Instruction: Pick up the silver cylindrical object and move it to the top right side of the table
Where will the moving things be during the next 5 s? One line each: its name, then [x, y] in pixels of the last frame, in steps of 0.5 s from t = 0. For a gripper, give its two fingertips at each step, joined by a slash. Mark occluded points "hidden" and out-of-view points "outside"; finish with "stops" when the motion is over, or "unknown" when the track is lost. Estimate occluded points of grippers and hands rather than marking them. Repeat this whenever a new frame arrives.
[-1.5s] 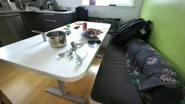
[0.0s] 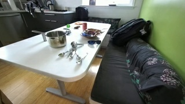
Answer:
silver cylinder: [44, 37] [44, 37] [44, 37] [44, 37] [44, 37] [44, 37] [44, 37] [44, 36] [46, 26] [54, 20] [53, 21]
gripper: [44, 14]/[36, 17] [46, 19]/[37, 20] [42, 28]/[31, 26] [43, 31]/[33, 30] [48, 32]/[38, 31] [49, 32]/[39, 32] [48, 34]/[39, 33] [45, 35]/[42, 34] [47, 25]/[44, 24] [53, 18]/[50, 18] [53, 19]/[49, 18]

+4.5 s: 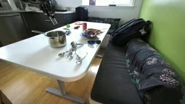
silver cylinder: [54, 20] [53, 21] [53, 21] [60, 15] [66, 12] [75, 25] [84, 37] [87, 45] [88, 49] [87, 51] [86, 53]
gripper: [53, 18]/[50, 18] [53, 19]/[49, 18] [53, 19]/[50, 18] [53, 18]/[50, 18] [68, 8]/[65, 7] [84, 23]/[82, 22] [83, 36]/[82, 34] [85, 45]/[85, 42] [88, 48]/[89, 45] [85, 50]/[86, 47] [85, 52]/[87, 49]

